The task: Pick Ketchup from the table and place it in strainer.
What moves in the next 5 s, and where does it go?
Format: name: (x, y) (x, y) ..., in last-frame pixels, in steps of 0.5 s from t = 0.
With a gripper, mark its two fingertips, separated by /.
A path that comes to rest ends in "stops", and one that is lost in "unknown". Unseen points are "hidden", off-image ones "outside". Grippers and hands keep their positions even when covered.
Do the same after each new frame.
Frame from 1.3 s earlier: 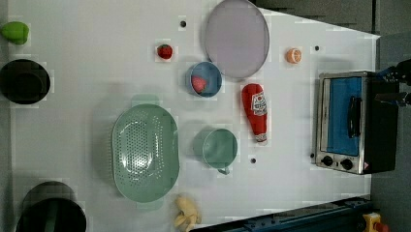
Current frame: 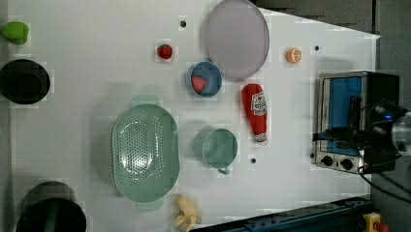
black robot gripper: (360, 109)/(357, 132) (333, 114)/(332, 136) (308, 110)/(308, 132) (286, 109)/(289, 130) (281, 110)/(284, 128) (305, 104)/(307, 123) (341, 100)/(342, 116) (339, 98)/(344, 119) (257, 121)/(264, 146) (190, 146)/(195, 171) (178, 144)/(180, 168)

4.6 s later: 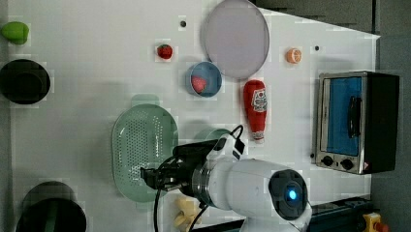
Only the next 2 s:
black robot gripper: (177, 152)/(182, 176) (182, 139)/(182, 164) (257, 101)/(249, 128) (333, 85)/(332, 113) (372, 76)/(376, 106)

